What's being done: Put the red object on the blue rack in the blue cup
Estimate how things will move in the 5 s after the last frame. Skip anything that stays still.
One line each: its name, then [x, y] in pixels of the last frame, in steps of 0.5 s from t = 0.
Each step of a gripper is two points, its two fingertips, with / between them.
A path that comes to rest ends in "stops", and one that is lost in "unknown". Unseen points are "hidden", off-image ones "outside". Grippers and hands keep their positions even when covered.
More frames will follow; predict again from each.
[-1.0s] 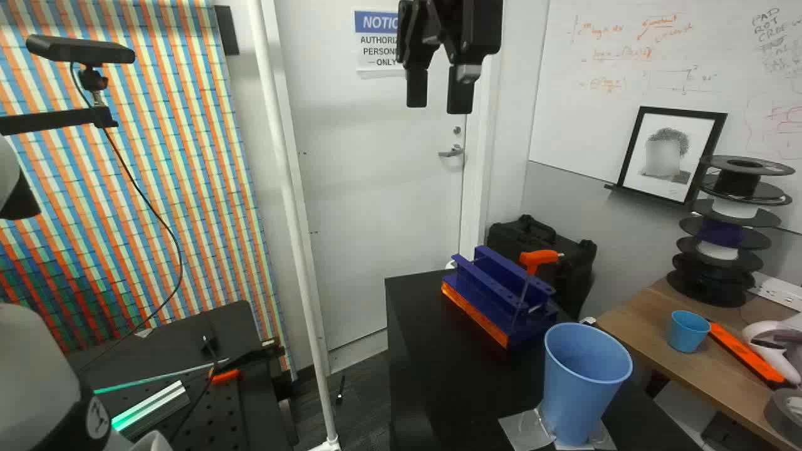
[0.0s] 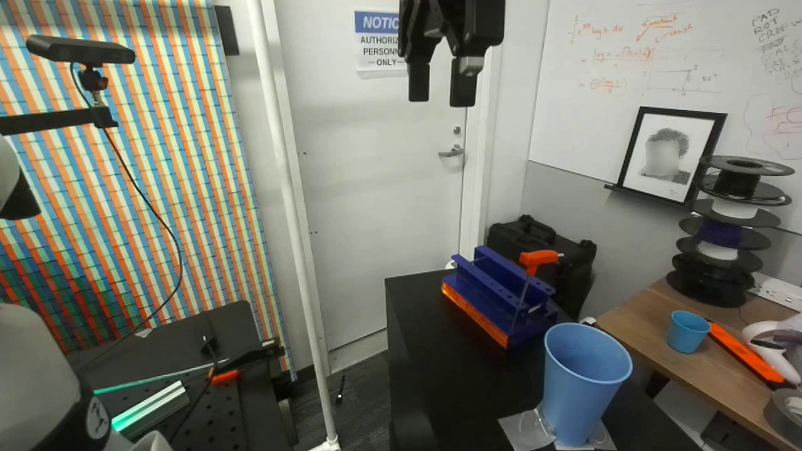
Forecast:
red T-handle hex key: [530, 276] [530, 276] [530, 276] [530, 276] [530, 276] [532, 276] [536, 277] [550, 234] [603, 174] [598, 256] [596, 319]
gripper: [465, 108]/[423, 105] [479, 111]/[435, 106] [567, 162]/[515, 144] [559, 223]/[518, 196] [554, 268]/[516, 238] [536, 282]/[509, 262] [545, 273]/[536, 267] [557, 225]/[546, 220] [614, 165]/[600, 162] [622, 246]/[608, 240] [596, 313]/[583, 303]

